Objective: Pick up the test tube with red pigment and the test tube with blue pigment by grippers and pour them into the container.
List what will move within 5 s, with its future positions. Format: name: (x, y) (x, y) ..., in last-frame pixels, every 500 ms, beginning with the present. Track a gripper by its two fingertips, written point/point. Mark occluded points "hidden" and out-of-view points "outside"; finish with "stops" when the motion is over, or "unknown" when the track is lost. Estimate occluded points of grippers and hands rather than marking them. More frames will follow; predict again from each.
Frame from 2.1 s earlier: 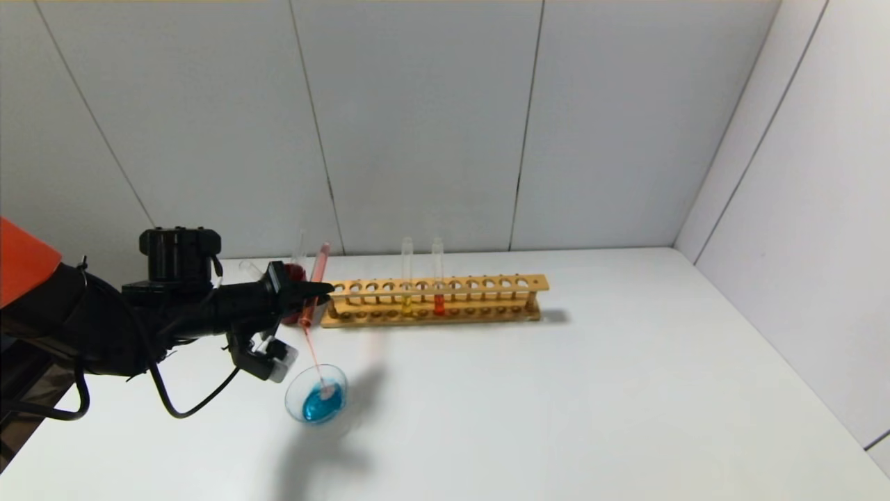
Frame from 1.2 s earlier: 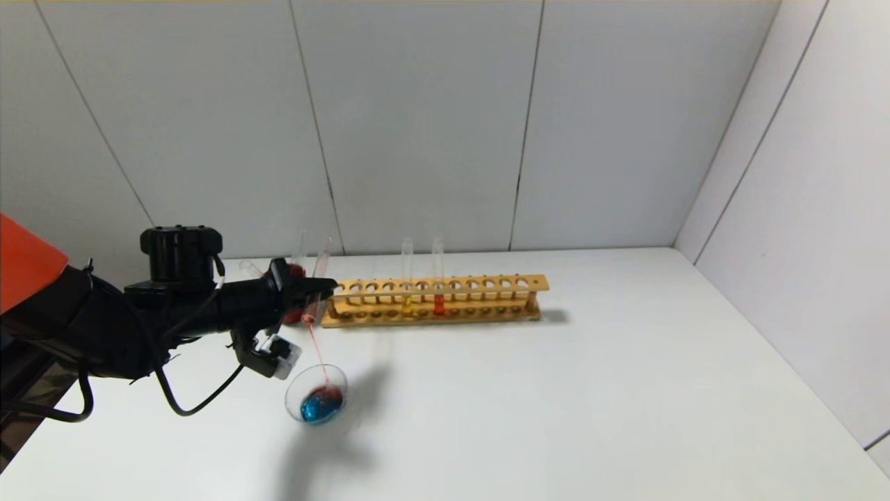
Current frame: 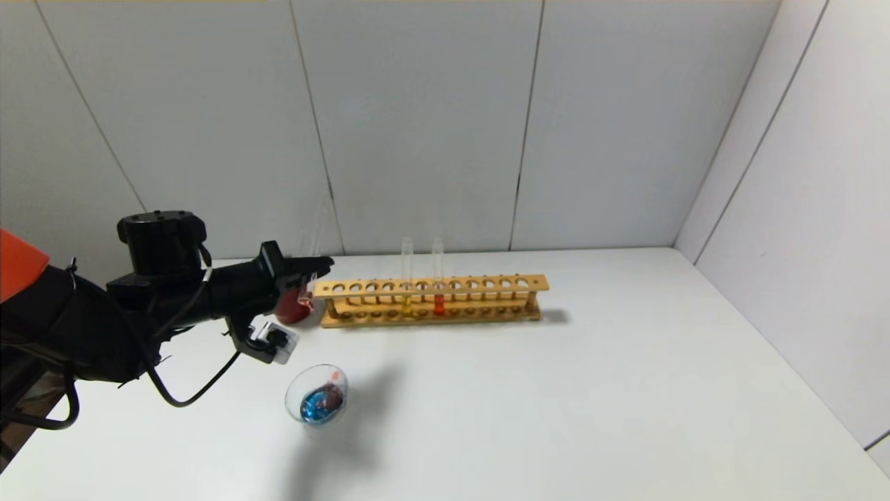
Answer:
glass test tube with red pigment: (313, 253) (310, 248) (311, 252) (297, 268) (291, 238) hidden hidden hidden (250, 211) (260, 230) (266, 242)
robot's left gripper: (329, 262)/(326, 267) (328, 255)/(325, 261) (326, 257)/(324, 263) (313, 269)/(310, 277) (318, 215)/(321, 225) (261, 169)/(272, 176) (233, 152)/(247, 153) (237, 167)/(250, 168) (239, 187)/(250, 186) (252, 206)/(263, 204) (258, 214)/(268, 212)

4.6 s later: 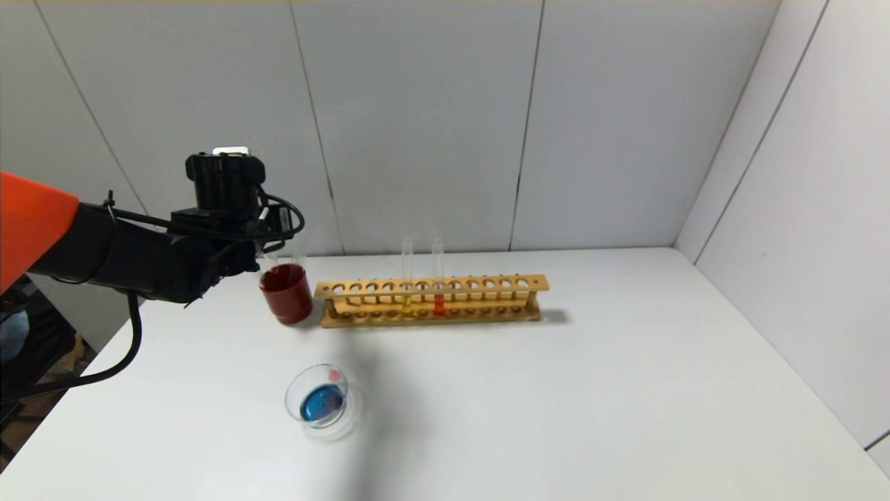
glass test tube with red pigment: (261, 234) (267, 244) (271, 253) (274, 257) (278, 264) (280, 268) stops
robot's left gripper: (254, 209)/(264, 208) (258, 214)/(268, 213) (261, 223)/(271, 221) (261, 225)/(270, 224) (264, 230)/(274, 228) (266, 231)/(279, 229) (244, 226)/(294, 217) (217, 190)/(280, 180) (106, 167)/(199, 156) outside/(49, 234) outside

